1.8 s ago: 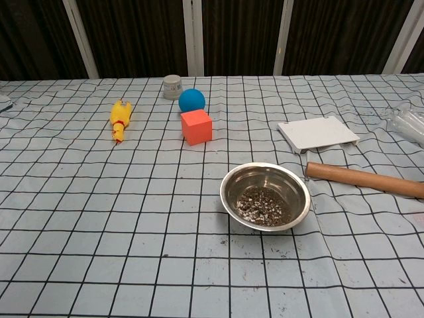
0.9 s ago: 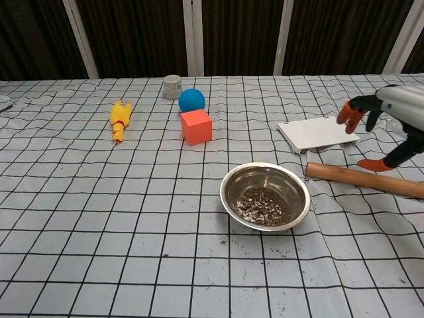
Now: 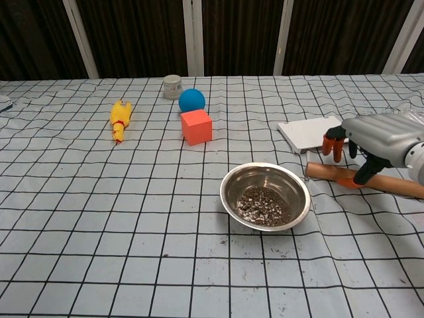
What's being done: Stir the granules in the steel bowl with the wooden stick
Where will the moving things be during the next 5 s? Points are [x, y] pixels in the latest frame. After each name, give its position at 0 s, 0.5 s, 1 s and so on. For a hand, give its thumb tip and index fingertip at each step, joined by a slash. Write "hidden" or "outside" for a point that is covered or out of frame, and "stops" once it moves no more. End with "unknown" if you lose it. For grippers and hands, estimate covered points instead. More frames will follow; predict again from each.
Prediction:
wooden stick: [372, 180] [372, 180] [372, 181] [370, 180] [370, 178] [371, 174] [369, 162] [365, 139] [361, 108] [357, 70] [338, 77]
five-fingered robot hand with orange fingertips: [337, 182]/[337, 161] [339, 181]/[343, 166] [337, 183]/[344, 168] [334, 182]/[343, 168] [334, 181]/[343, 167] [336, 176]/[345, 163] [337, 160]/[346, 147] [339, 127]/[344, 109] [344, 84]/[347, 61] [354, 32]/[362, 9] [343, 32]/[352, 7]

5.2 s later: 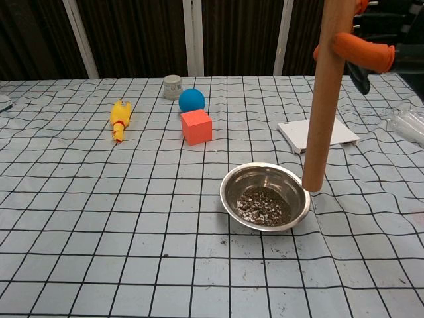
wooden stick: [327, 83] [294, 87] [281, 88] [272, 100] [269, 119] [268, 124] [271, 121] [275, 126] [290, 94] [341, 66] [340, 131]
five-fingered robot hand with orange fingertips: [334, 40]/[344, 9] [298, 54]/[310, 25] [283, 61]/[298, 33] [273, 77]/[289, 51] [268, 99]/[282, 73] [266, 105]/[281, 79] [269, 103]/[284, 75] [273, 109]/[287, 80] [287, 76]/[302, 46] [336, 46]/[342, 15] [344, 116]/[328, 59]

